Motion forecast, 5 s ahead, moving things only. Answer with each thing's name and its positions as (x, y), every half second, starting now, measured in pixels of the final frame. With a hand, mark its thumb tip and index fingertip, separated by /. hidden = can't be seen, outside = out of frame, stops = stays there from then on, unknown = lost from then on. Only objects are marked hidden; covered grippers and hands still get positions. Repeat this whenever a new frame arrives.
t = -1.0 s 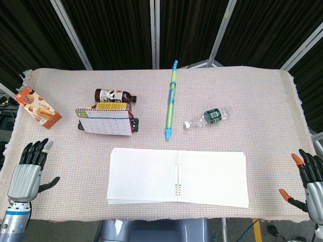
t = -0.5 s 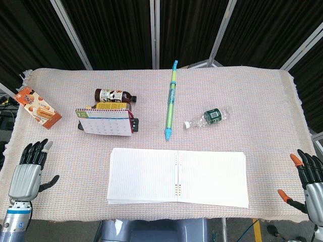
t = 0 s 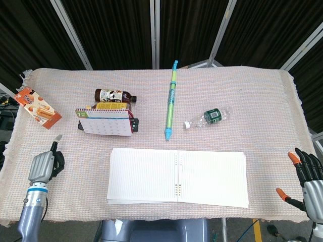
spiral-bound desk calendar: (105, 122) (105, 122) (105, 122) (105, 122) (105, 125) (105, 124) (105, 123) (102, 112) (101, 110) (102, 109) (105, 114)
left robot hand: (62, 164)/(61, 135) (71, 156)/(70, 131) (79, 152)/(79, 129) (84, 151)/(83, 128) (87, 150)/(86, 129) (90, 149)/(90, 127) (91, 147)/(92, 126) (87, 141)/(91, 118) (83, 130)/(84, 107) (89, 125)/(88, 98) (93, 132)/(92, 99)

